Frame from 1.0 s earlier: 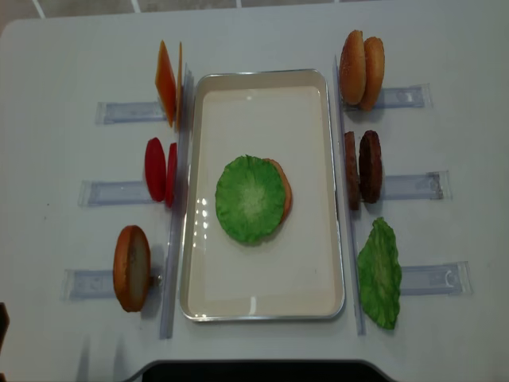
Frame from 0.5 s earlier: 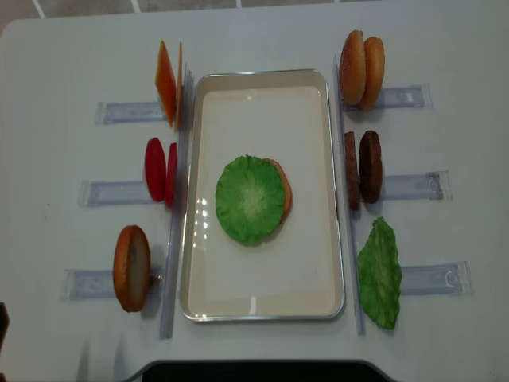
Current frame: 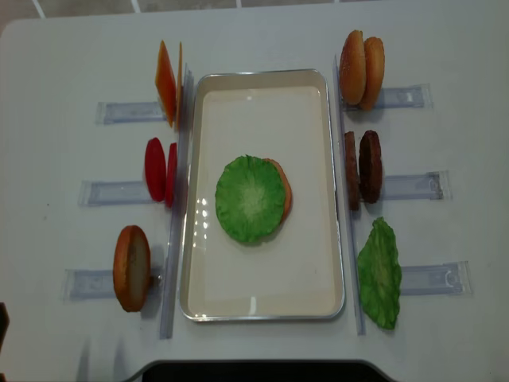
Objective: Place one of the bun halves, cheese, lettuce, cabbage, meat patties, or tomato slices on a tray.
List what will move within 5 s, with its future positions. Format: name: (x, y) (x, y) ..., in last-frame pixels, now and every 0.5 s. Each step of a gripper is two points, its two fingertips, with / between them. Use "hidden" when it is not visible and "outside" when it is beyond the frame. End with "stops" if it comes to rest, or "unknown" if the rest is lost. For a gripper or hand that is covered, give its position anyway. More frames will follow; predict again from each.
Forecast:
red tomato slice: (171, 175) (171, 175) (171, 175) (171, 175) (171, 175) (171, 175) (171, 175) (170, 175) (178, 138) (246, 157) (261, 164)
black robot gripper: outside outside (17, 253)/(39, 248) (47, 176)/(76, 170) (91, 151)/(120, 145) (132, 152)/(162, 144) (151, 161)/(181, 152) (164, 178)/(174, 175) (172, 142)/(181, 142) (239, 165)/(248, 162) (255, 171)/(263, 168)

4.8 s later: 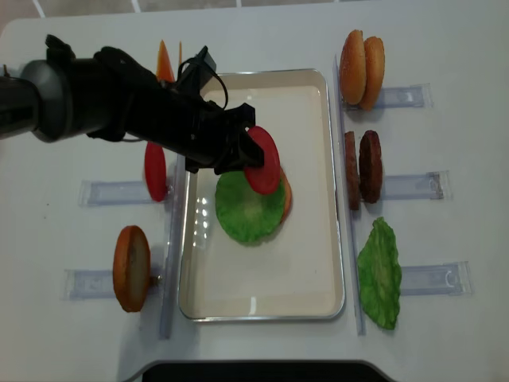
red tomato slice: (262, 160) (261, 171) (259, 182) (257, 185) (254, 190) (250, 196) (248, 200) stops
black robot gripper: (255, 166)/(263, 163) (253, 177)/(262, 174) (251, 189)/(260, 185) (240, 194)/(262, 187) (196, 168)/(223, 166) (152, 141)/(182, 144) (96, 136)/(131, 138) (24, 164)/(62, 158) (14, 241)/(44, 234) (8, 298)/(33, 290) outside

